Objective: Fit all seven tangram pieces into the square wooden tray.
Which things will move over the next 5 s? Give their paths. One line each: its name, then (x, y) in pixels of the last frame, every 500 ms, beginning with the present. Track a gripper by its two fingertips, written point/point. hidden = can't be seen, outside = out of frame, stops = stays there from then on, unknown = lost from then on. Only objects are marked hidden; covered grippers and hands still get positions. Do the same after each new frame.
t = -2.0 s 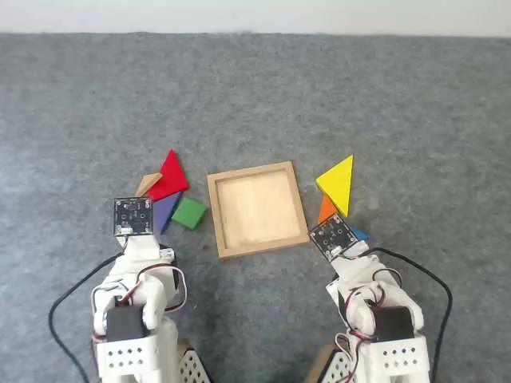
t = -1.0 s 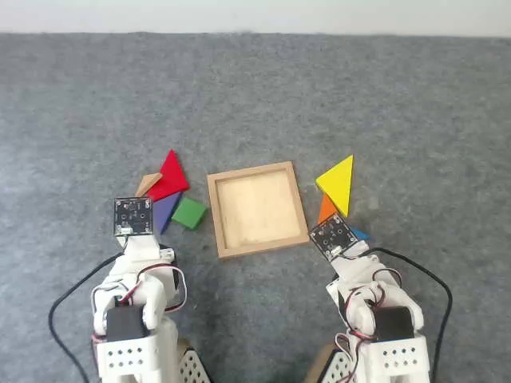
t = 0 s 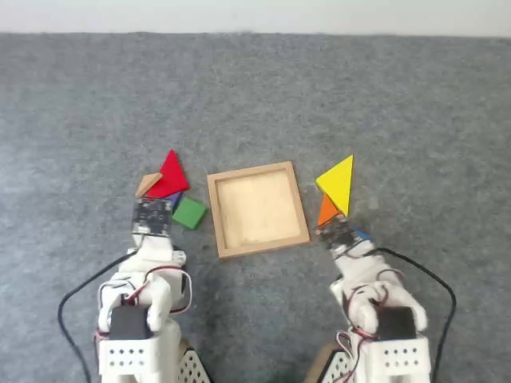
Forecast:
right gripper: (347, 255)/(353, 251) (359, 225)/(385, 225) (307, 169)/(342, 161) (309, 174)/(347, 167) (311, 179)/(351, 172) (311, 180)/(353, 175) (311, 181)/(354, 178) (309, 180)/(353, 176) (306, 176)/(348, 169) stops

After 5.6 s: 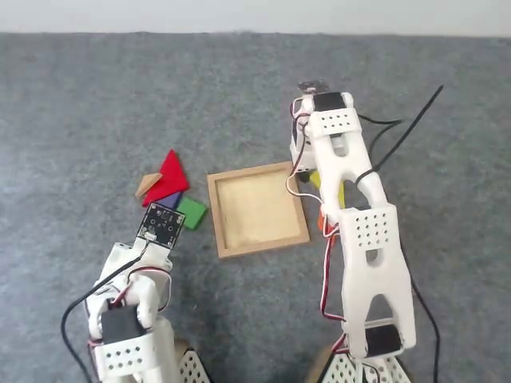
yellow large triangle: (333, 180) (335, 179) (340, 175) (351, 173) (366, 172) (363, 166) (286, 165) (251, 187) (245, 197) (242, 202) (243, 211)
right gripper: (303, 180)/(347, 173) (309, 176)/(351, 170) (314, 170)/(354, 164) (328, 166)/(364, 162) (350, 159)/(380, 160) (348, 152)/(377, 152) (280, 166)/(290, 150) (249, 193)/(250, 170) (246, 203)/(245, 180) (247, 214)/(246, 187) (251, 234)/(251, 197)

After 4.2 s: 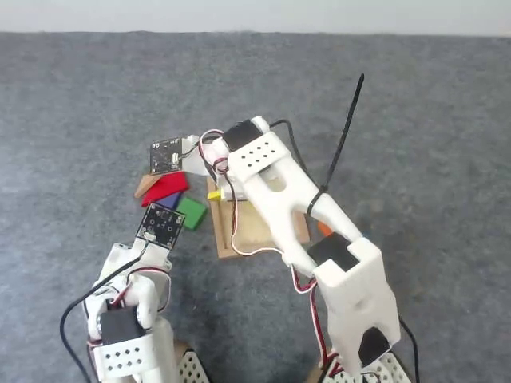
yellow large triangle: (242, 197) (243, 206) hidden (244, 213) (244, 213) (245, 213) (246, 213) (250, 214) stops
left gripper: (147, 242)/(153, 244) (146, 242)/(152, 245) (145, 243)/(152, 245) (147, 242)/(153, 244) (142, 239)/(148, 242) (180, 226)/(186, 228) (211, 215)/(217, 218) (225, 213)/(231, 216) (235, 211)/(240, 214) (231, 205)/(237, 208) (173, 207)/(183, 203)
right gripper: (244, 203)/(243, 180) (248, 222)/(248, 191) (254, 231)/(256, 197) (292, 201)/(303, 196) (299, 198)/(307, 195) (319, 195)/(327, 193) (336, 193)/(344, 191) (346, 191)/(354, 191) (346, 191)/(354, 191) (341, 191)/(349, 190) (306, 207)/(313, 204)

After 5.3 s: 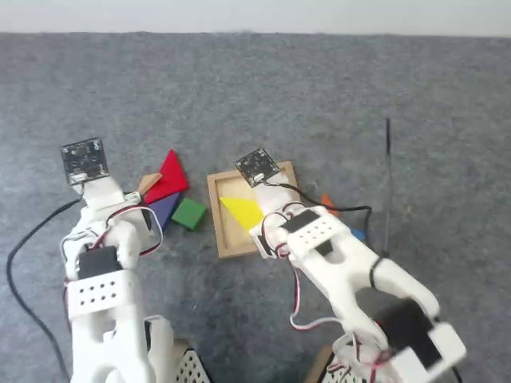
yellow large triangle: (252, 211) (252, 209) (251, 206) (251, 206) (254, 197) (253, 195) (251, 188) (250, 184) (250, 184) (250, 184) (256, 192)
right gripper: (275, 223)/(282, 219) (274, 215)/(281, 211) (273, 207)/(279, 203) (248, 224)/(255, 219) (268, 199)/(275, 195) (269, 198)/(275, 194) (264, 193)/(271, 189) (267, 189)/(274, 185) (278, 188)/(284, 184) (288, 187)/(295, 184) (297, 195)/(304, 192)

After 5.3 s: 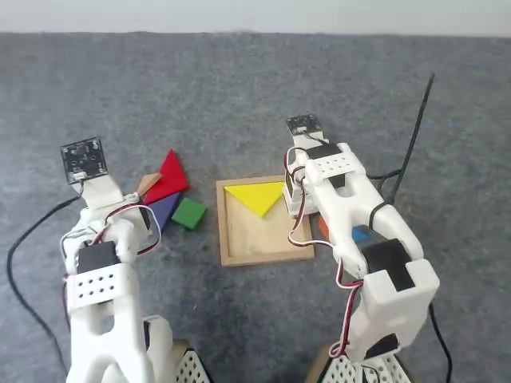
left gripper: (124, 212)/(139, 202) (125, 207)/(153, 195) (138, 195)/(176, 195) (157, 182)/(198, 199) (152, 172)/(193, 189) (147, 169)/(191, 187) (141, 176)/(188, 201) (147, 174)/(192, 196) (145, 175)/(190, 196) (145, 175)/(188, 196) (145, 171)/(183, 190)
right gripper: (302, 199)/(309, 197) (343, 200)/(351, 198) (368, 207)/(376, 206) (368, 217)/(376, 216) stops

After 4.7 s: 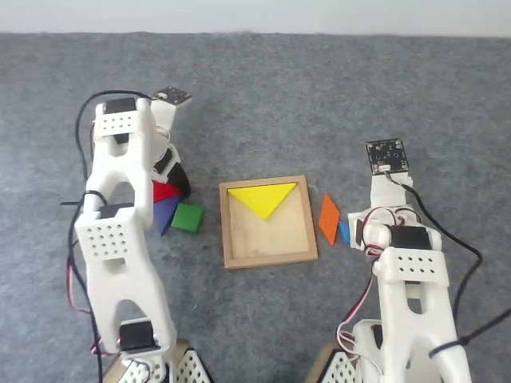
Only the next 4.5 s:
tan small triangle: hidden hidden (142, 178) hidden hidden hidden hidden hidden hidden (132, 177)
left gripper: (145, 176)/(187, 196) (145, 168)/(180, 185) (154, 169)/(179, 186) (148, 172)/(183, 191) (143, 172)/(186, 194) (143, 170)/(186, 192) (143, 169)/(184, 190) (142, 168)/(180, 188) (145, 161)/(165, 172) (141, 165)/(176, 184)

